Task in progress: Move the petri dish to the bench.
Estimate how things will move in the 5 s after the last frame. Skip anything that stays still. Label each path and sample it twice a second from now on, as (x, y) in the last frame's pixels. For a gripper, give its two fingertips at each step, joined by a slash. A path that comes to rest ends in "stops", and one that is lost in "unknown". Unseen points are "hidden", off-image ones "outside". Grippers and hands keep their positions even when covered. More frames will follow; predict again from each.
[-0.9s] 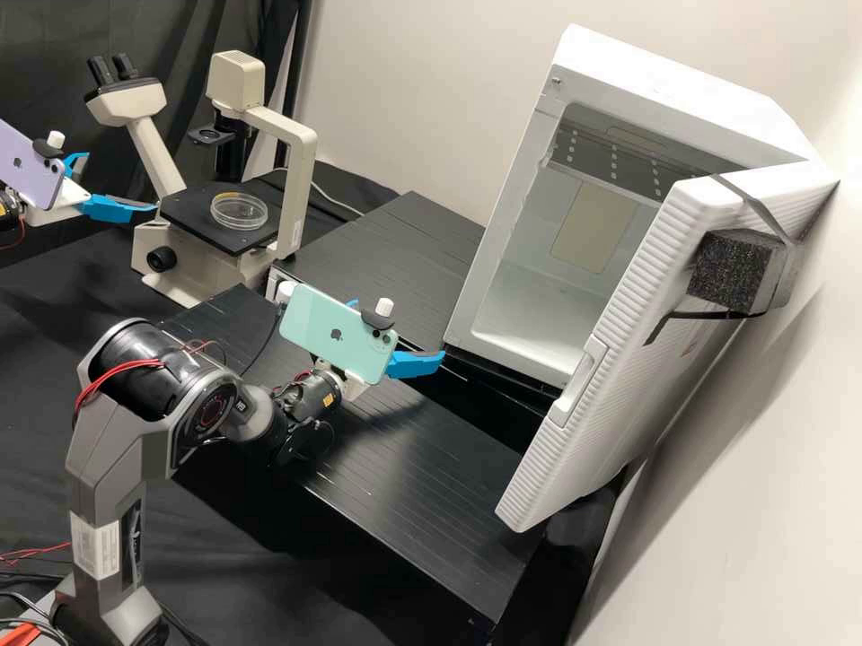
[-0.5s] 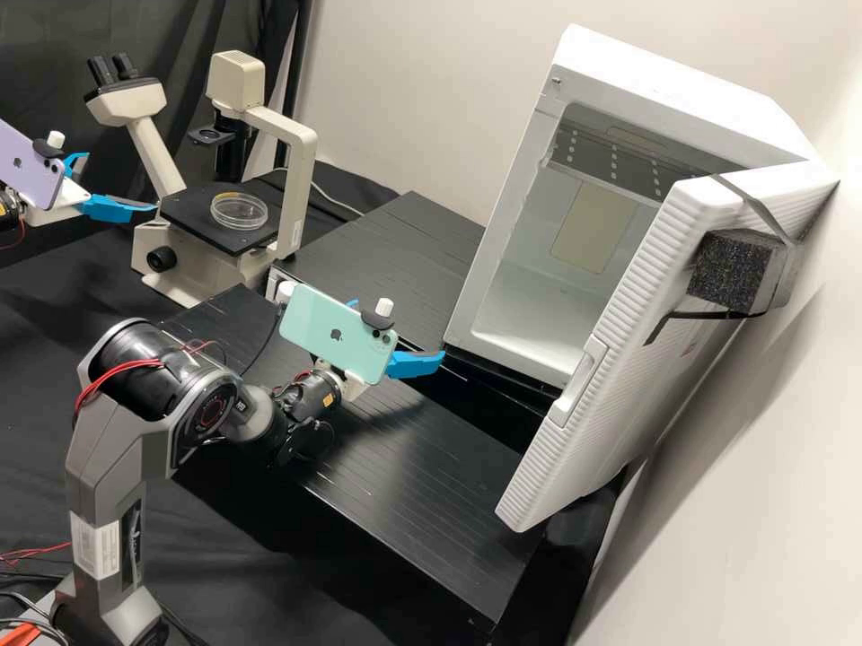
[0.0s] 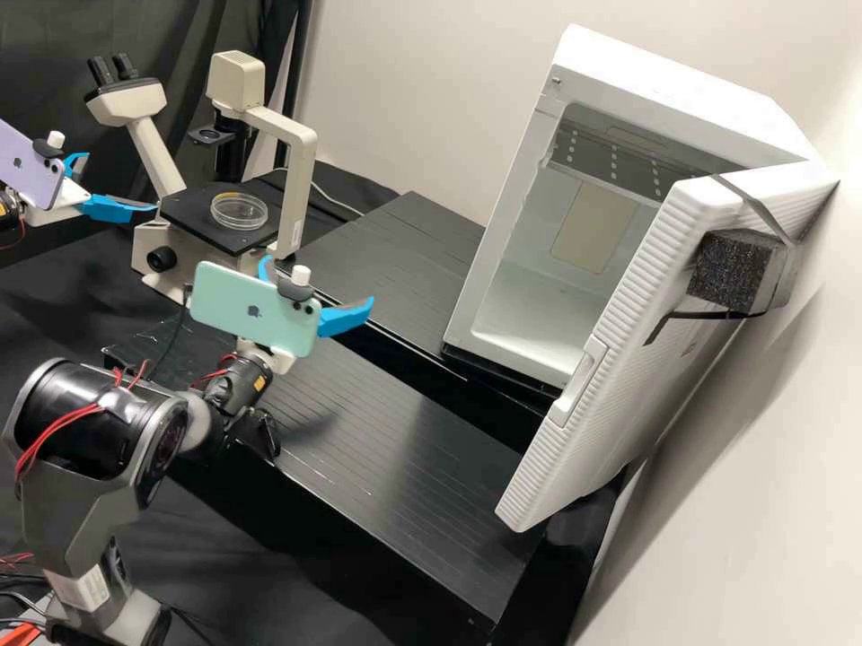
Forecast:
robot's right gripper: (374, 311)/(249, 260) (305, 239)/(171, 209) (287, 228)/(161, 193) (280, 219)/(158, 182) (279, 217)/(161, 185) (284, 231)/(172, 194) (287, 236)/(180, 192) (286, 223)/(178, 193) (285, 226)/(177, 193) (288, 228)/(181, 193) (269, 219)/(205, 200)

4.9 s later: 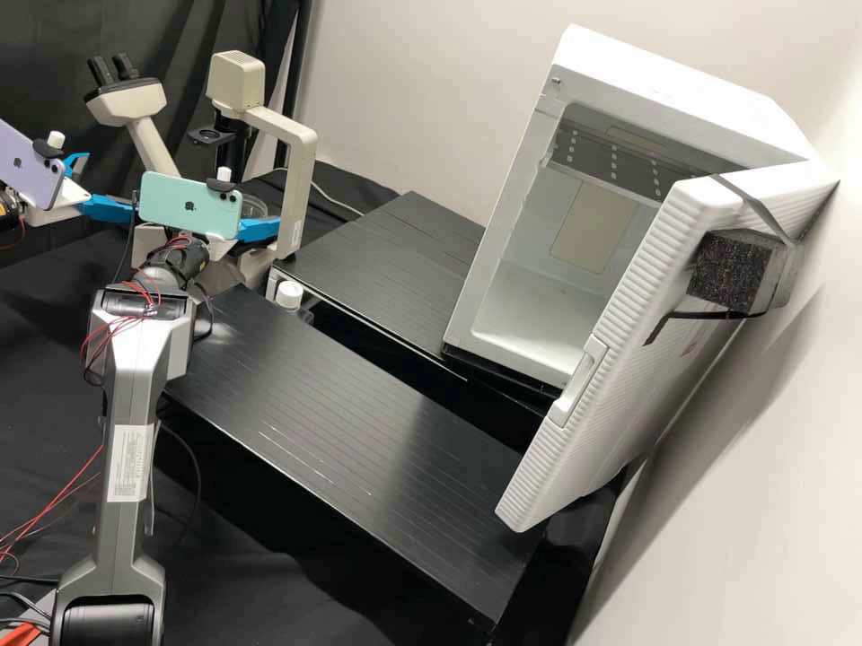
clear petri dish: (238, 210) (238, 210) (238, 210) (241, 212) (245, 218) (254, 219) (274, 262) (292, 311) (308, 358) (321, 396) (321, 397)
robot's right gripper: (270, 218)/(206, 199) (267, 220)/(203, 202) (268, 222)/(204, 203) (271, 224)/(207, 204) (280, 220)/(213, 201) (285, 213)/(213, 199) (314, 263)/(237, 242) (325, 342)/(246, 313) (354, 403)/(288, 359) (367, 433)/(259, 361) (362, 430)/(253, 356)

